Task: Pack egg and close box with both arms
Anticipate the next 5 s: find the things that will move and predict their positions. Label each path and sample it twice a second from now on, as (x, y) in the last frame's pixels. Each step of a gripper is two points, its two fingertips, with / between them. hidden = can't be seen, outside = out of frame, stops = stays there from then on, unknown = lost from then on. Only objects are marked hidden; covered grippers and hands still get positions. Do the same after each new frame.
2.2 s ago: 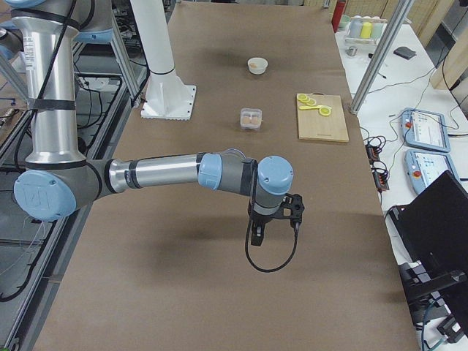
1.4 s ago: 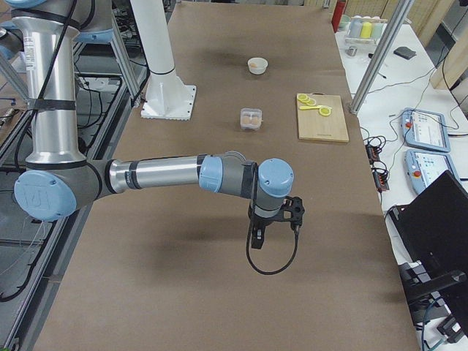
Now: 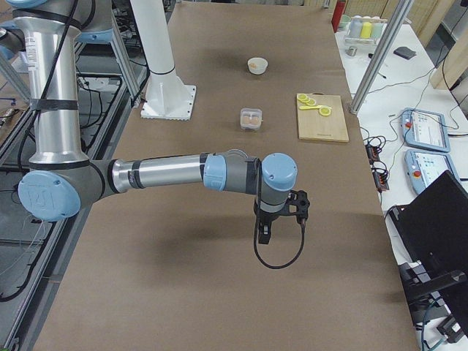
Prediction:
right gripper (far arm): outside (268, 36)/(268, 33) (264, 45)/(264, 42) (258, 60)/(258, 57) (259, 64)/(259, 61) (258, 66)/(258, 63) (256, 67)/(256, 64) (255, 68)/(255, 64) stops

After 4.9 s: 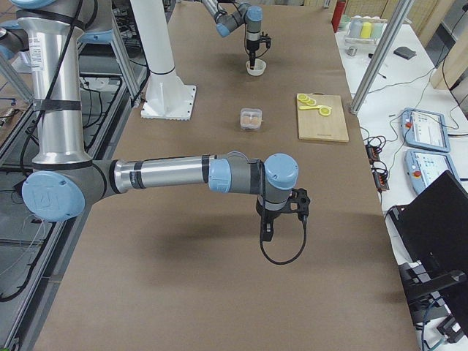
brown egg: (252, 68) (255, 66) (258, 65) (260, 66) (253, 87) (248, 106) (250, 109) (251, 112) stops
left gripper (near arm): (266, 241)/(268, 237) (266, 241)/(268, 236) (267, 240)/(268, 236) (267, 240)/(268, 235) (267, 239)/(268, 235) (267, 238)/(268, 234) (267, 238)/(268, 234) (267, 238)/(268, 233) (269, 232)/(270, 228) (273, 221)/(274, 217) (268, 198)/(271, 195)
right gripper (far arm): (252, 69)/(252, 66) (256, 67)/(255, 64) (260, 66)/(257, 63) (263, 67)/(258, 64) (258, 87)/(252, 84) (253, 105)/(246, 103) (253, 105)/(247, 104) (254, 105)/(247, 105) (259, 100)/(252, 100) (269, 89)/(261, 89) (275, 75)/(267, 73)

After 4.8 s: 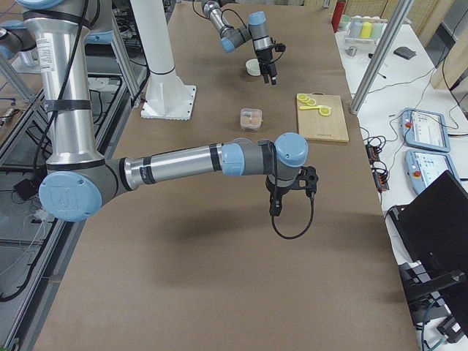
left gripper (near arm): (275, 216)/(276, 211) (261, 180)/(265, 177) (247, 144)/(253, 142) (245, 135)/(251, 133) (244, 126)/(249, 125) (246, 119)/(252, 118) (249, 112)/(255, 111) (266, 141)/(273, 140) (285, 173)/(291, 172) (283, 204)/(289, 203) (271, 235)/(276, 233)
right gripper (far arm): (274, 84)/(266, 83) (276, 65)/(268, 63) (278, 46)/(271, 43) (278, 47)/(271, 43) (278, 48)/(271, 44) (279, 46)/(272, 42) (279, 44)/(273, 40) (275, 31)/(270, 27) (271, 17)/(268, 14) outside outside

